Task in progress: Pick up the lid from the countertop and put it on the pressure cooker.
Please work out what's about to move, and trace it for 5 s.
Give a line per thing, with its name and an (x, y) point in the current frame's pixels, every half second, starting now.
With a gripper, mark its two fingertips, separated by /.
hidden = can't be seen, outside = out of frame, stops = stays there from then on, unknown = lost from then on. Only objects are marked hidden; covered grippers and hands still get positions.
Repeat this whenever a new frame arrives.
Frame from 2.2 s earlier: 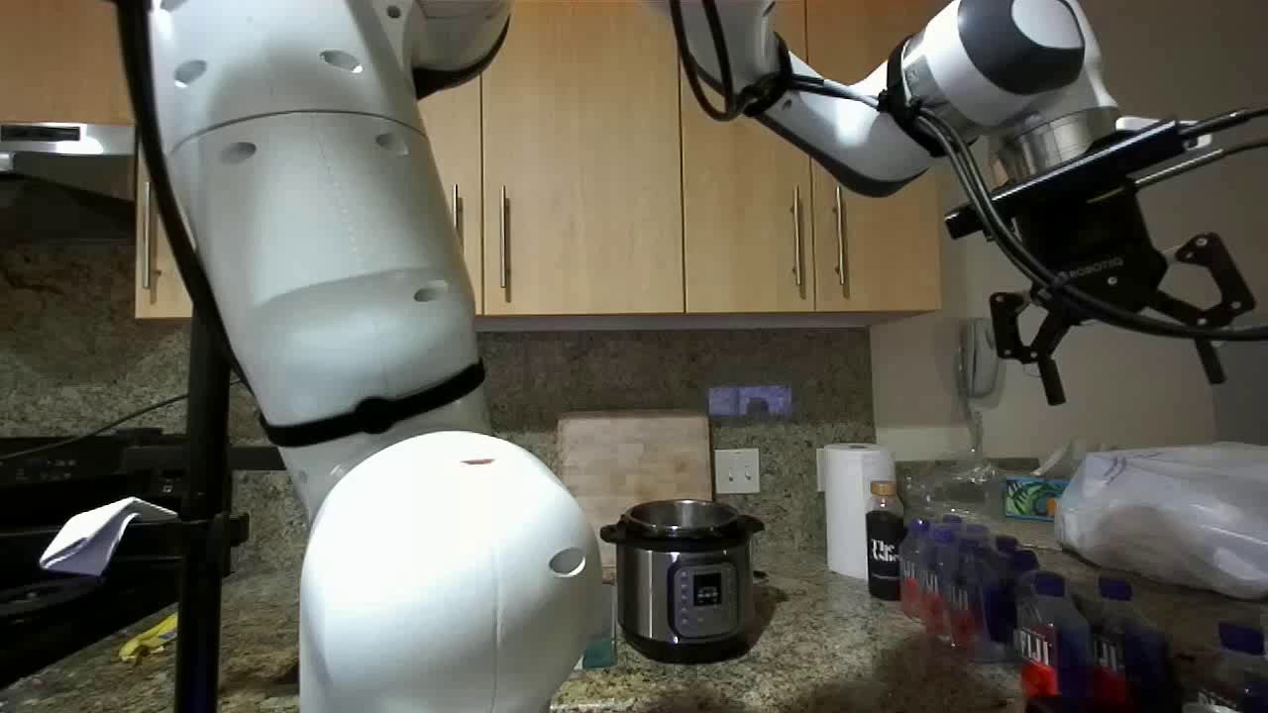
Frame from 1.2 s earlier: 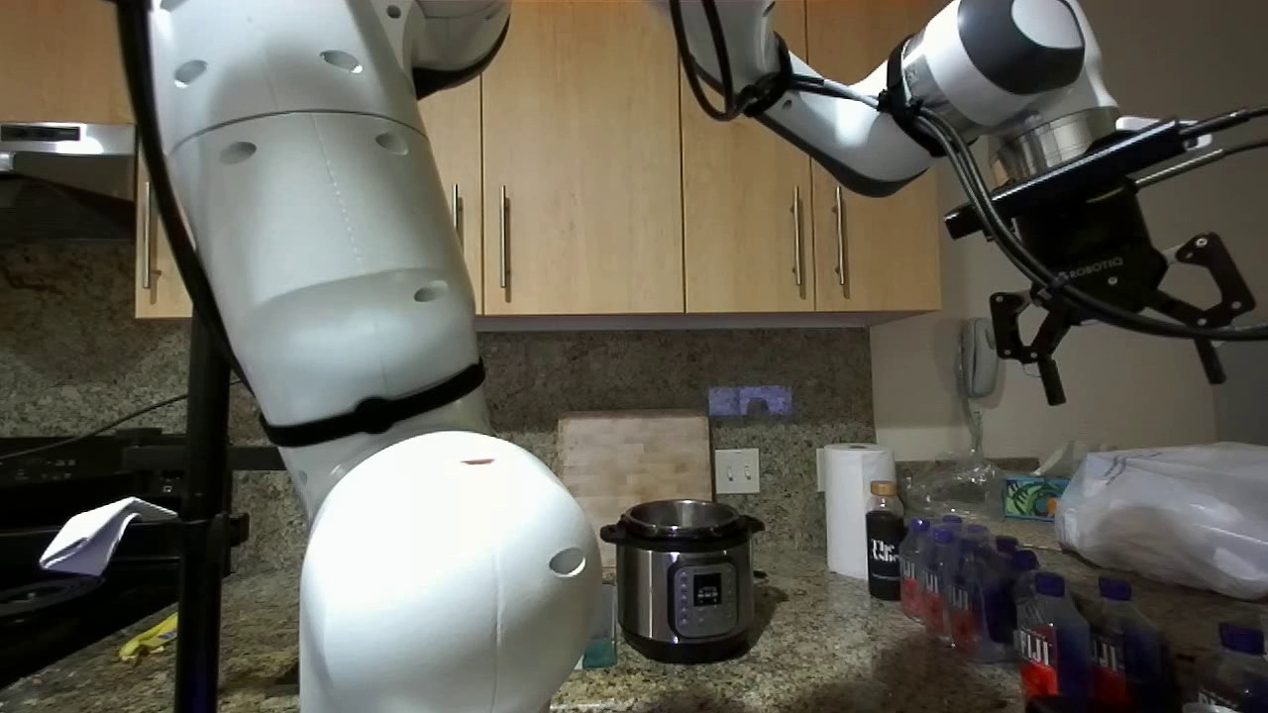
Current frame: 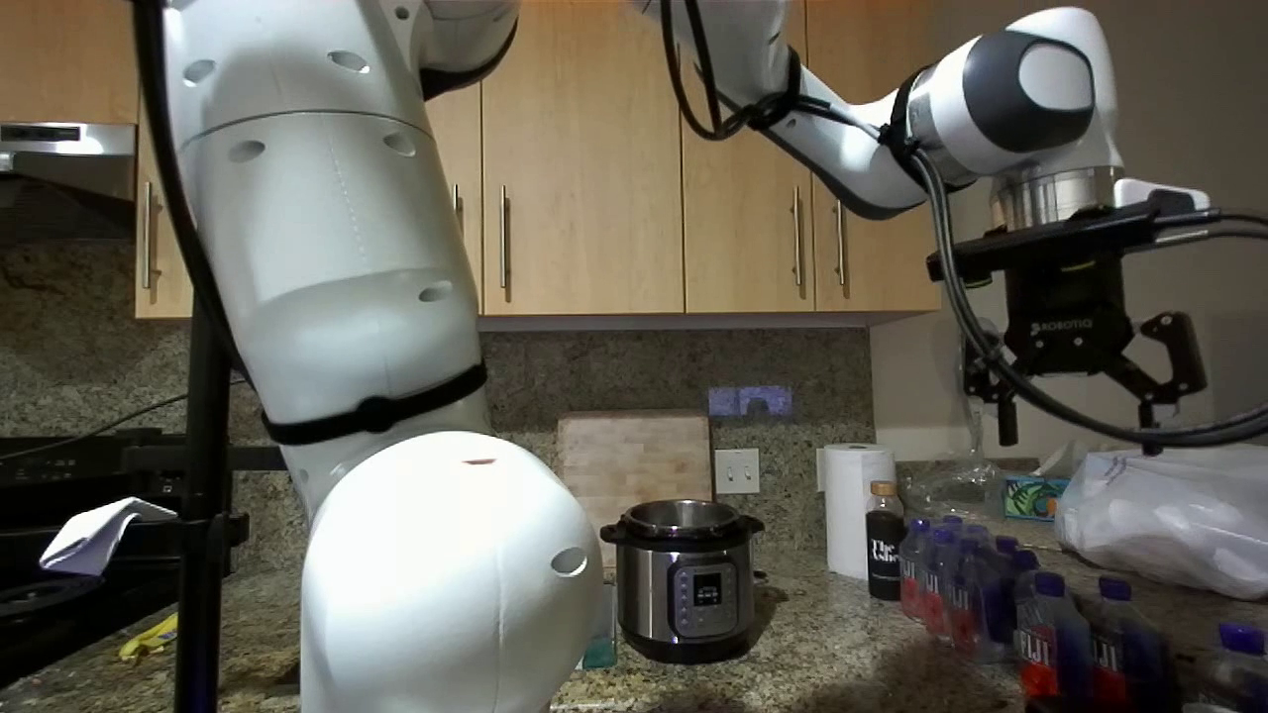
gripper: (1150, 453)/(1018, 446) (1090, 579)/(972, 537) (1061, 663)/(955, 602) (1069, 685)/(963, 620) outside outside outside/(936, 698) outside/(913, 671) outside/(903, 673) outside/(901, 674) outside/(886, 672)

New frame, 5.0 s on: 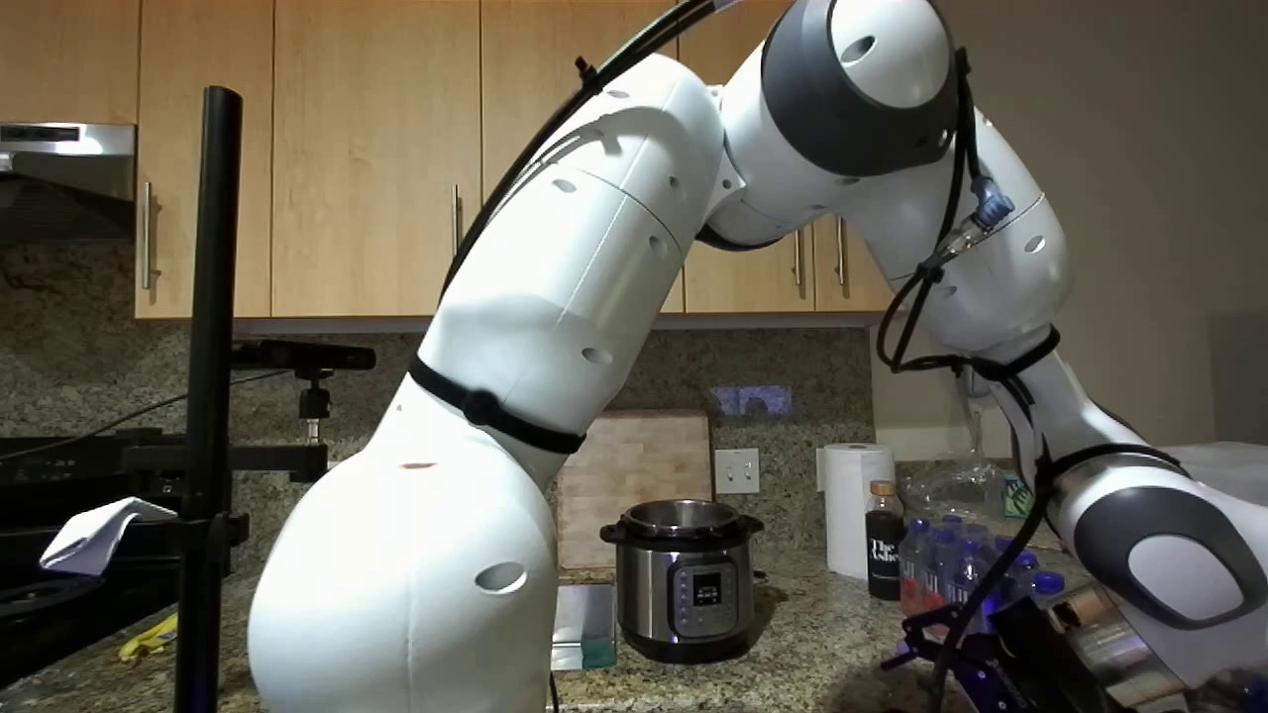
black pressure cooker lid: hidden hidden hidden hidden hidden (876, 711) (883, 707) (881, 707) (892, 681) (898, 643) (889, 620)
gripper: outside/(886, 672) outside/(886, 704) outside outside outside outside (878, 682)/(873, 678) (864, 711)/(860, 707) (871, 657)/(867, 654) (860, 582)/(857, 579) (856, 575)/(853, 572)

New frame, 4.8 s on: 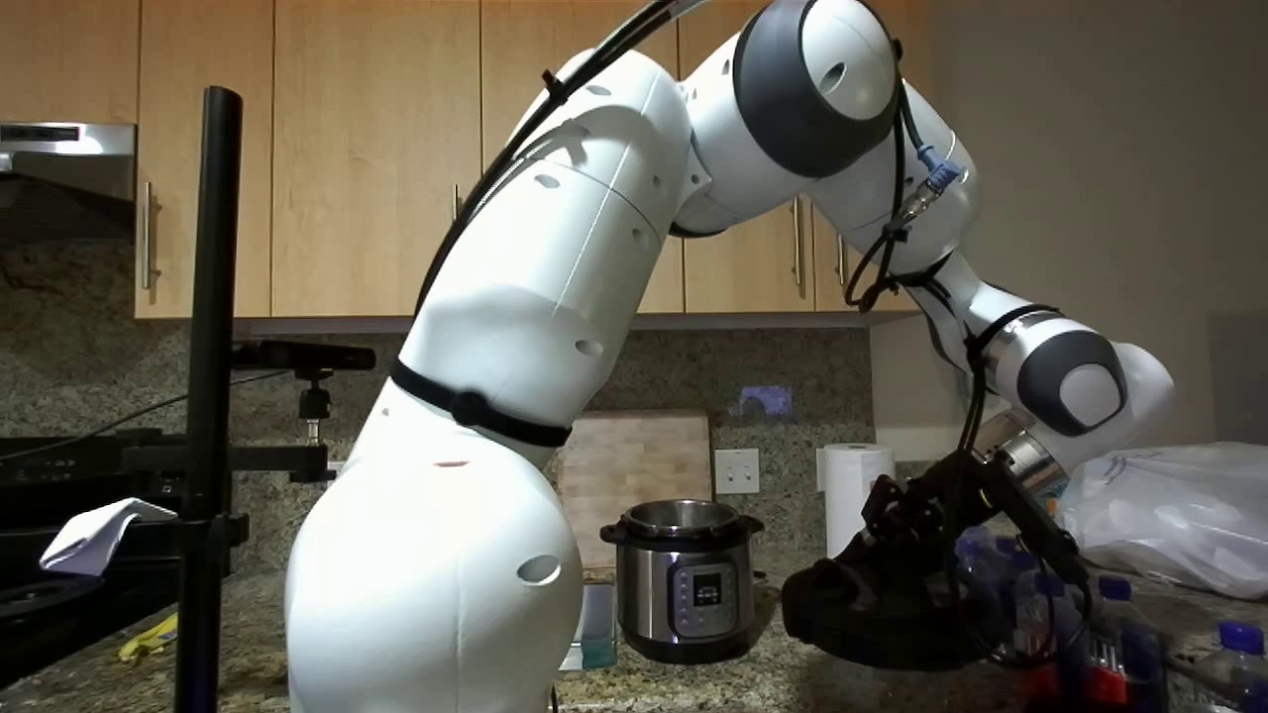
black pressure cooker lid: (892, 614) (886, 629) (875, 564) (854, 496) (786, 481) (721, 482) (688, 505) stops
gripper: (856, 563)/(854, 560) (854, 581)/(851, 577) (847, 524)/(845, 522) (842, 466)/(840, 463) (768, 454)/(767, 452) (708, 452)/(707, 450) (676, 479)/(675, 477) (668, 478)/(666, 476) (667, 478)/(665, 476) (674, 482)/(668, 474) (677, 483)/(659, 459)

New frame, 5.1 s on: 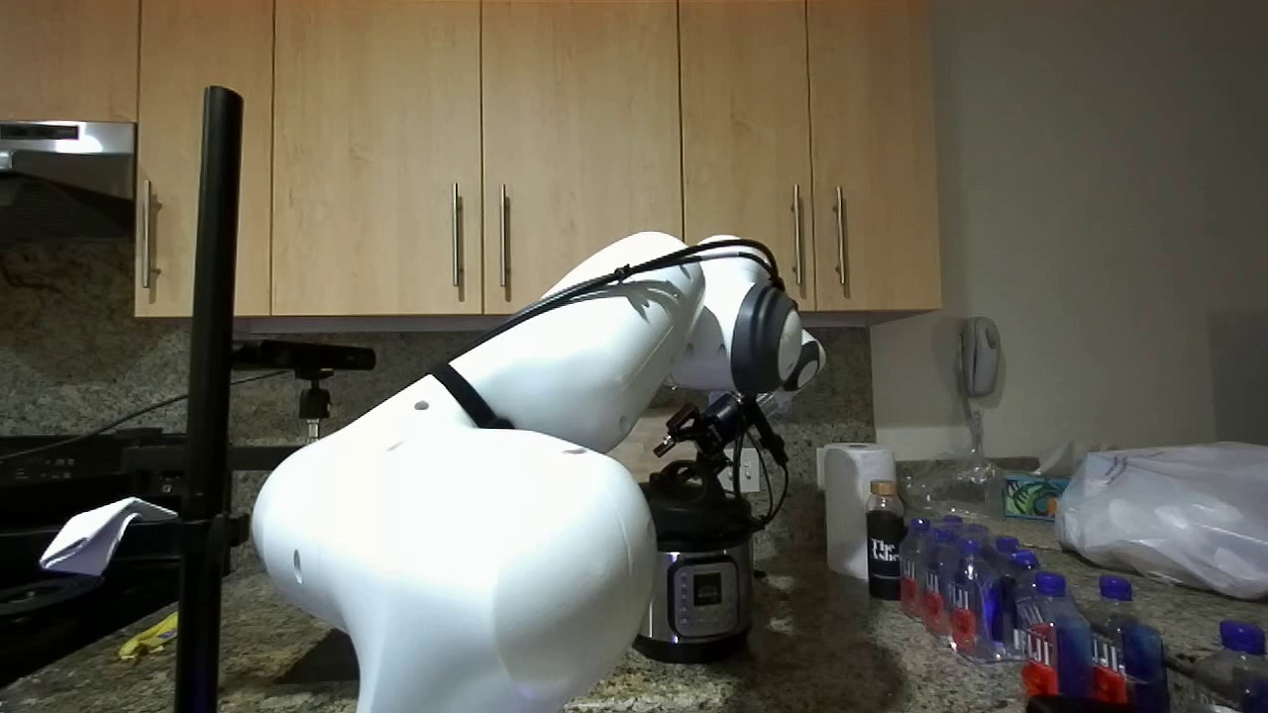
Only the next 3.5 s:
gripper: (677, 483)/(658, 457) (684, 481)/(658, 451) (707, 480)/(676, 453) (749, 463)/(713, 444) (844, 431)/(798, 422) (948, 430)/(888, 428) (1021, 469)/(945, 473) (1020, 560)/(933, 546)

